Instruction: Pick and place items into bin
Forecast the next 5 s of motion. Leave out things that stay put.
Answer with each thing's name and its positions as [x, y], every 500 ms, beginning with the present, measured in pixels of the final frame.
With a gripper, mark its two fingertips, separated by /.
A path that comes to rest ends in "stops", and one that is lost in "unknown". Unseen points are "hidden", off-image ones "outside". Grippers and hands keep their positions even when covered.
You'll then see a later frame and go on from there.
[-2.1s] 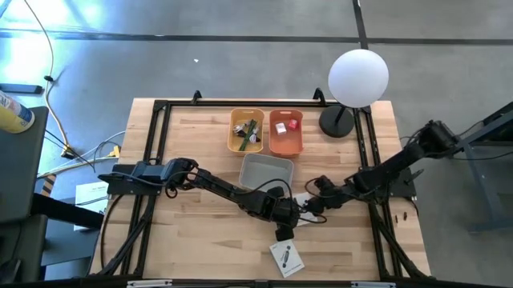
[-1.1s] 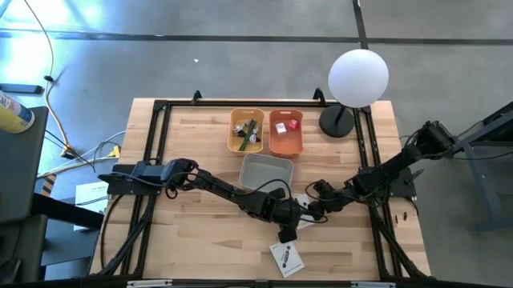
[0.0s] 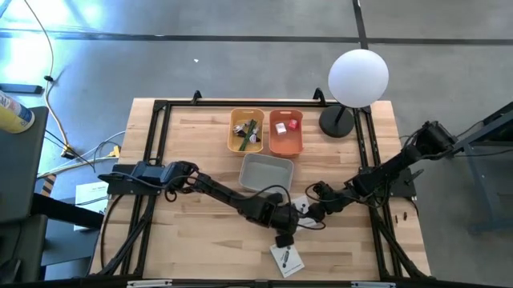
white printed card packet: [302, 214] [302, 214] [302, 214] [302, 214] [301, 214] [301, 214] [301, 215] [301, 218] [303, 212] [299, 191] [291, 175]
robot's left gripper: [289, 218]/[290, 224] [292, 217]/[294, 223] [292, 216]/[293, 222] [291, 218]/[292, 224] [290, 218]/[292, 224] [290, 218]/[292, 224] [291, 218]/[292, 224] [287, 216]/[287, 223] [262, 198]/[264, 205] [253, 200]/[255, 207] [242, 210]/[245, 217]
robot's right gripper: [305, 216]/[311, 212] [305, 216]/[311, 212] [304, 217]/[310, 212] [304, 217]/[310, 213] [304, 219]/[310, 215] [303, 216]/[307, 213] [303, 214]/[304, 213] [306, 218]/[307, 217] [308, 216]/[308, 215] [304, 189]/[305, 188] [296, 178]/[296, 176]

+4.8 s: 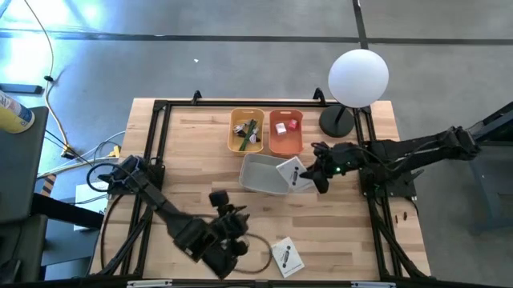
white printed card packet: [296, 174] [283, 175] [272, 176] [268, 178] [267, 180] [266, 181] [266, 180] [268, 178] stops
robot's left gripper: [247, 206]/[249, 213] [238, 214]/[241, 220] [237, 213]/[241, 220] [237, 214]/[241, 220] [236, 210]/[240, 216] [237, 207]/[241, 213] [237, 206]/[241, 213] [237, 206]/[241, 212] [236, 206]/[240, 212] [236, 211]/[240, 217] [243, 220]/[246, 227]
robot's right gripper: [300, 176]/[301, 174] [286, 178]/[286, 176] [277, 175]/[278, 174] [273, 175]/[273, 173] [272, 178]/[272, 177] [273, 180]/[273, 177] [271, 181]/[271, 179] [271, 180]/[270, 174] [266, 174]/[266, 164] [270, 181]/[268, 170] [281, 197]/[279, 184]

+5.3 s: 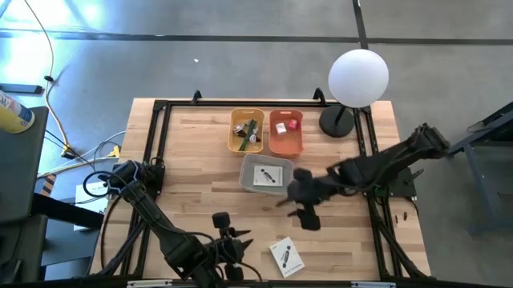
white printed card packet: [287, 257] [287, 257] [287, 257] [287, 257] [287, 256] [288, 251] [292, 236] stops
robot's left gripper: [251, 231]/[253, 239] [268, 259]/[269, 267] [281, 254]/[282, 261] [284, 252]/[284, 258] [279, 254]/[278, 257] [280, 244]/[280, 246] [287, 231]/[286, 232] [275, 234]/[275, 235] [279, 238]/[280, 248] [278, 237]/[280, 250] [281, 236]/[284, 246]
robot's right gripper: [288, 213]/[287, 199] [310, 245]/[307, 234] [315, 253]/[313, 242] [314, 252]/[312, 241] [315, 250]/[313, 239] [315, 250]/[314, 239] [314, 242]/[316, 232] [315, 236]/[319, 227] [317, 240]/[319, 230] [308, 240]/[312, 233] [305, 240]/[309, 233]

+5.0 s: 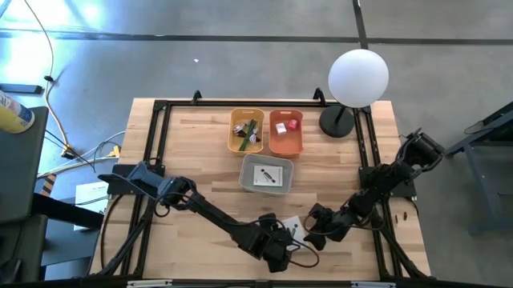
robot's right gripper: [305, 240]/[309, 233] [303, 238]/[308, 231] [303, 238]/[308, 232] [303, 237]/[307, 232] [303, 237]/[307, 231] [302, 238]/[306, 232] [297, 247]/[300, 241] [296, 246]/[299, 241] [297, 243]/[301, 238] [291, 240]/[294, 236] [290, 235]/[290, 234]

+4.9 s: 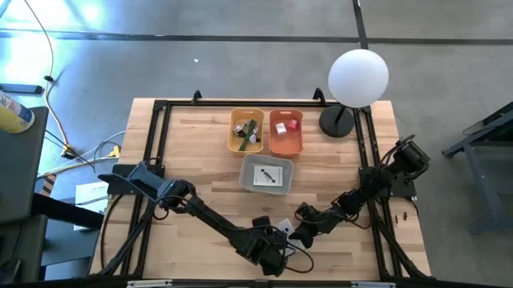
white printed card packet: [288, 238] [289, 237] [293, 229] [295, 208] [297, 187] [299, 172] [300, 166] [288, 160] [277, 164] [273, 168] [272, 171]
robot's left gripper: [274, 236]/[276, 246] [273, 228]/[274, 239] [267, 218]/[268, 230] [266, 203]/[263, 211] [272, 172]/[274, 183] [311, 170]/[309, 183] [315, 151]/[312, 166] [284, 128]/[285, 143] [253, 131]/[256, 145] [222, 148]/[224, 161] [223, 161]/[224, 172]
robot's right gripper: [290, 236]/[291, 234] [290, 235]/[291, 234] [298, 230]/[298, 229] [304, 202]/[304, 201] [302, 179]/[302, 178] [304, 170]/[303, 169] [304, 165]/[304, 164] [294, 159]/[294, 158] [280, 161]/[280, 160] [277, 164]/[276, 163] [275, 170]/[274, 169]

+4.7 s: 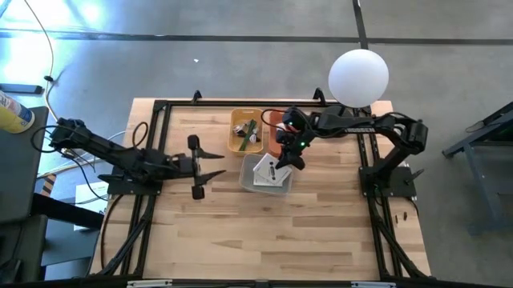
robot's left gripper: [225, 157]/[227, 170] [218, 160]/[219, 172] [216, 165]/[217, 176] [216, 165]/[217, 176] [216, 165]/[217, 176] [217, 167]/[217, 178] [216, 166]/[217, 176] [216, 164]/[217, 175] [214, 154]/[216, 164] [218, 142]/[219, 152] [217, 142]/[218, 152]
robot's right gripper: [276, 167]/[275, 166] [274, 171]/[273, 171] [272, 170]/[272, 169] [273, 175]/[273, 173] [270, 173]/[270, 171] [268, 172]/[268, 166] [259, 164]/[258, 155] [273, 141]/[272, 130] [301, 147]/[301, 137] [307, 144]/[308, 136] [311, 154]/[312, 147]

